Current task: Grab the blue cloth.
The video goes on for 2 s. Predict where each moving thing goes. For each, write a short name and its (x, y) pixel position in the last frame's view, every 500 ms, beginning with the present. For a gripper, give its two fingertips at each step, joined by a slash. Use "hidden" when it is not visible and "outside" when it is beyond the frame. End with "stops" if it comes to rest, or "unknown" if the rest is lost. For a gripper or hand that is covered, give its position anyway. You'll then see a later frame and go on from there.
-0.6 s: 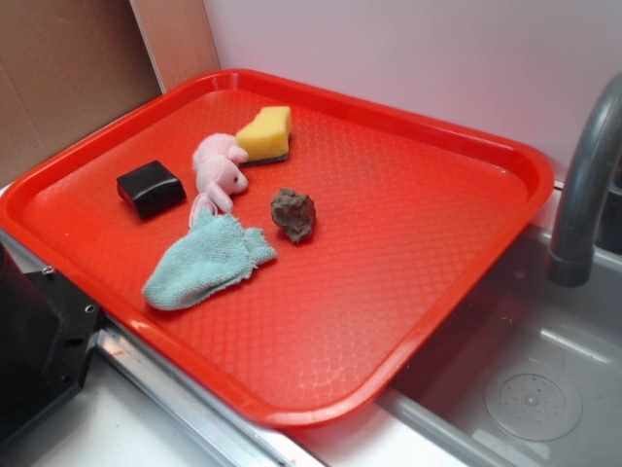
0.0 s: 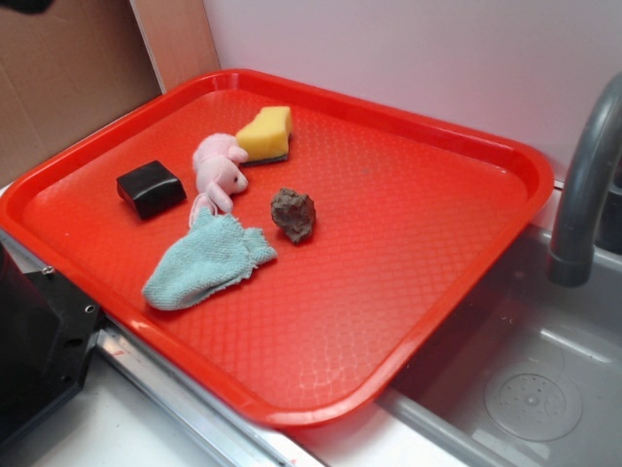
robot's right gripper: outside/(50, 9) (69, 95)/(129, 116) (151, 187)/(207, 215) (196, 234)/(245, 263) (216, 259)/(256, 289)

